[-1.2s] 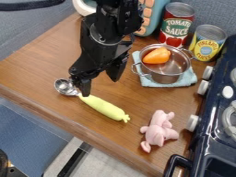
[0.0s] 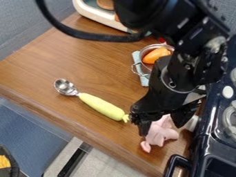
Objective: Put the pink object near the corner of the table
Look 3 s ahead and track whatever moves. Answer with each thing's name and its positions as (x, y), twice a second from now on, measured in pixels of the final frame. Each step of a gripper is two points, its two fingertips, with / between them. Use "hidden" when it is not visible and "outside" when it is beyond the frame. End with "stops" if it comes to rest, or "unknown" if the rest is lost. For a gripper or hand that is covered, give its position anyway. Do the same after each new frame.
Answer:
pink plush toy: (159, 130) (162, 130) (159, 126) (135, 90) (85, 59) (39, 64) (22, 67)
black robot gripper: (143, 136)/(178, 127) (147, 141)/(178, 133) (148, 137)/(174, 129) (125, 101)/(147, 91) (79, 72)/(98, 60) (34, 77)/(51, 65) (18, 79)/(34, 68)

